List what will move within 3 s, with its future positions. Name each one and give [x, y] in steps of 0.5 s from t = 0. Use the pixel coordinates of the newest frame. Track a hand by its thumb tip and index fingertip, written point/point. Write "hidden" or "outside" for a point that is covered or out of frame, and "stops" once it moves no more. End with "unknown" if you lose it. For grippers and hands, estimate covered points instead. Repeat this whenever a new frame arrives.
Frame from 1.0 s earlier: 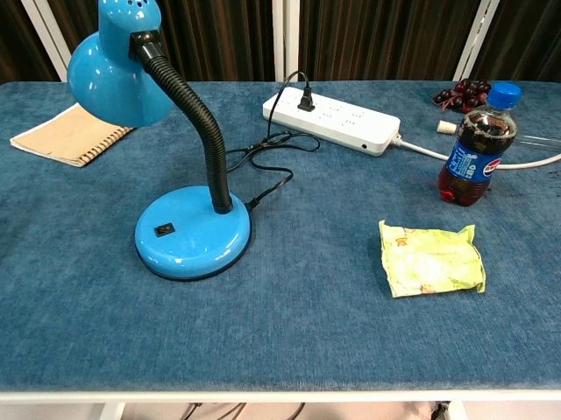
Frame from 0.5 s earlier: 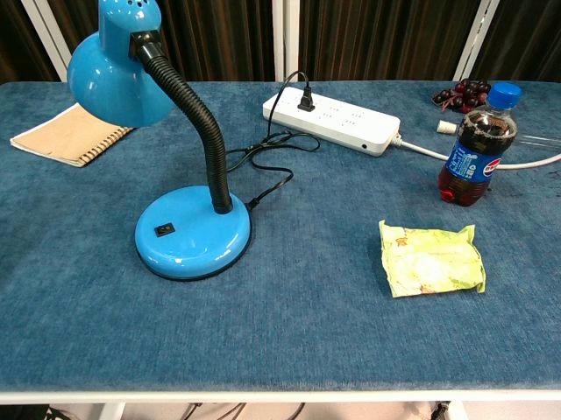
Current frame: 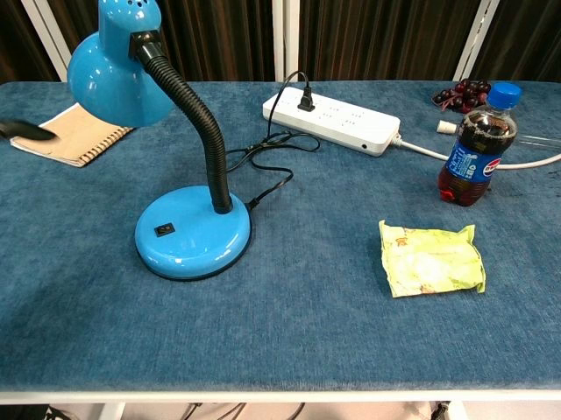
five-fingered robot hand: [0, 197]/[56, 136] [96, 285]/[160, 217] [101, 282]/[161, 218] [101, 287]/[162, 226] [100, 279]/[160, 218] [96, 262]/[149, 200] outside

